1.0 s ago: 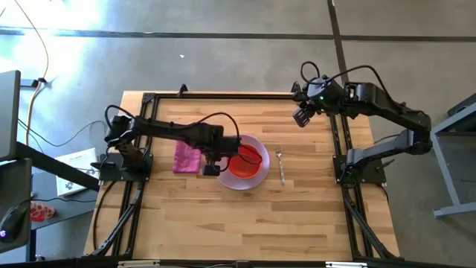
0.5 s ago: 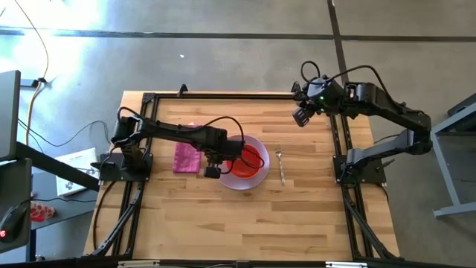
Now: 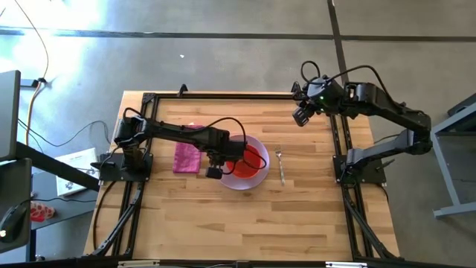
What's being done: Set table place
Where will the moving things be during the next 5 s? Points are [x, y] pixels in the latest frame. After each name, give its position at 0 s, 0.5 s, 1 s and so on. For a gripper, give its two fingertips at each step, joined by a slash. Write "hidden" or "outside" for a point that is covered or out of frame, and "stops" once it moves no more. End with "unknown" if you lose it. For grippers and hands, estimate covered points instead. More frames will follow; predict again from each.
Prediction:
robot's left gripper: [220, 157]/[220, 159] [225, 147]/[223, 156] [201, 117]/[202, 126] [189, 143]/[189, 144] [183, 151]/[183, 151] stops
robot's right gripper: [297, 104]/[302, 99] [300, 102]/[305, 97] [334, 104]/[334, 103] [319, 131]/[319, 131] [311, 137]/[311, 137] [300, 141]/[300, 141] stops

